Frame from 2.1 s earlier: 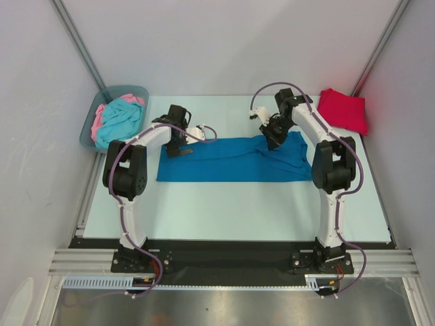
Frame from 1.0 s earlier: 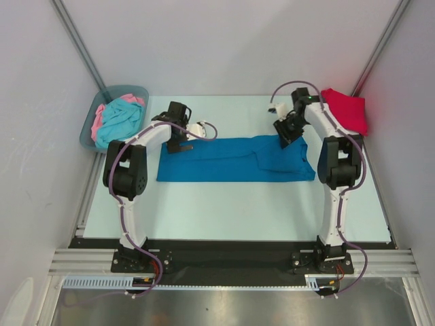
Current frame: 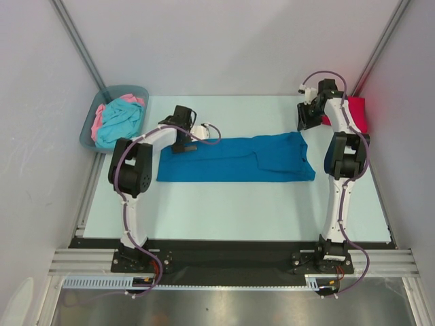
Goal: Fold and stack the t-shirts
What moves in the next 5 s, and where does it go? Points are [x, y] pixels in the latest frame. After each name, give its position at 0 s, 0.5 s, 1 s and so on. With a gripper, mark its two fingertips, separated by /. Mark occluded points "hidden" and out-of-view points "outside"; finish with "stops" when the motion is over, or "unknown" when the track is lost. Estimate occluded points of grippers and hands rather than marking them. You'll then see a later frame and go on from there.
robot's right gripper: [298, 130]/[303, 129] [295, 131]/[299, 130] [297, 139]/[302, 138] [299, 143]/[302, 143] [298, 145]/[301, 145] [299, 152]/[299, 152] [300, 152]/[300, 152] [308, 144]/[311, 144] [306, 141]/[309, 141] [302, 137]/[304, 137] [298, 134]/[301, 134]

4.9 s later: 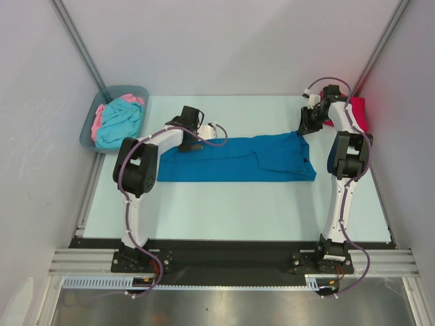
robot's right gripper: [298, 134]/[301, 134] [301, 133]/[303, 133] [297, 128]/[299, 128] [296, 130]/[299, 129] [296, 135]/[299, 135] [298, 137]/[298, 137] [301, 139]/[301, 139] [303, 139]/[303, 139] [306, 140]/[309, 140] [291, 167]/[293, 164] [291, 166]/[293, 162]

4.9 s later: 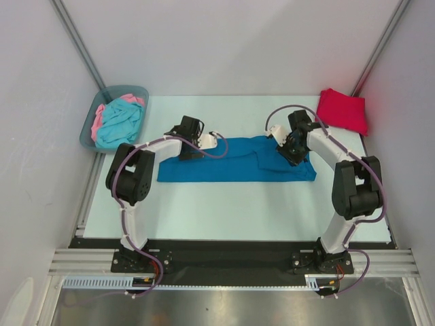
robot's right gripper: [291, 165]/[294, 162] [290, 170]/[293, 166] [291, 168]/[294, 164] [303, 165]/[308, 162] [304, 172]/[308, 169] [300, 171]/[304, 169] [302, 169]/[302, 169] [302, 168]/[302, 168] [303, 165]/[303, 165] [303, 164]/[305, 163] [311, 162]/[314, 160]

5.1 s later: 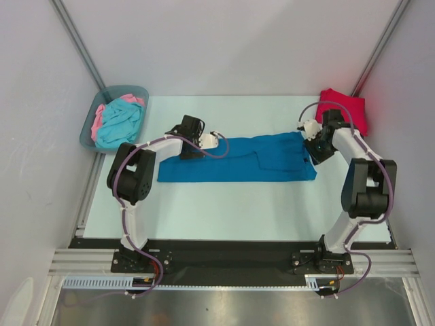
robot's left gripper: [183, 132]/[185, 152] [183, 132]/[186, 152] [183, 132]/[186, 152] [183, 132]/[186, 152] [183, 132]/[186, 152] [183, 132]/[186, 152] [182, 133]/[185, 153] [173, 136]/[178, 157] [169, 138]/[174, 159] [171, 151]/[170, 172] [175, 156]/[170, 177]
robot's right gripper: [314, 163]/[318, 161] [311, 185]/[316, 180] [309, 180]/[315, 175] [311, 179]/[313, 177] [314, 177]/[314, 177] [315, 178]/[320, 172] [314, 143]/[325, 133] [274, 153]/[280, 143] [278, 169]/[282, 157] [288, 181]/[290, 169] [293, 186]/[294, 173]

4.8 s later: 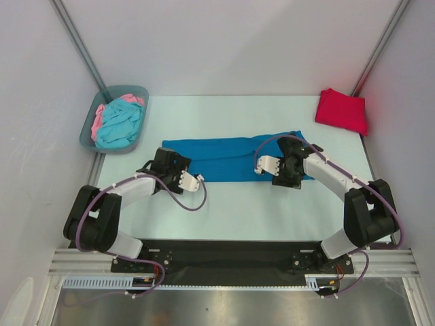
robot's left gripper: [174, 158]/[169, 178] [173, 168]/[168, 190] [168, 172]/[165, 193] [168, 162]/[166, 183] [169, 168]/[167, 182] [169, 169]/[167, 183] [167, 180]/[167, 180] [169, 183]/[169, 183] [186, 187]/[186, 187] [208, 194]/[208, 194] [227, 202]/[227, 202]
robot's right gripper: [292, 186]/[293, 173] [294, 185]/[296, 172] [295, 183]/[297, 170] [298, 183]/[299, 171] [301, 196]/[302, 185] [304, 185]/[305, 178] [305, 176]/[305, 176] [306, 163]/[306, 163] [299, 140]/[299, 140] [288, 129]/[288, 129] [274, 121]/[274, 121]

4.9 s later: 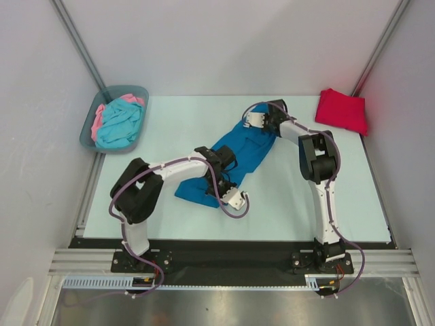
blue t-shirt: [232, 158] [233, 161] [234, 164] stops
robot's left gripper: [224, 202]/[224, 202] [245, 205]/[245, 205] [259, 197]/[241, 213] [238, 160]/[228, 182] [206, 146]/[208, 168] [183, 122]/[193, 141] [141, 123]/[159, 135] [143, 124]/[162, 134] [146, 120]/[166, 130] [149, 114]/[169, 124] [150, 114]/[170, 124]
robot's right gripper: [276, 122]/[276, 122] [259, 114]/[259, 114] [253, 117]/[256, 99] [282, 131]/[289, 113] [287, 135]/[287, 135] [272, 158]/[275, 151] [264, 196]/[262, 176] [248, 205]/[244, 185] [248, 214]/[243, 197] [250, 216]/[247, 205] [248, 211]/[248, 211]

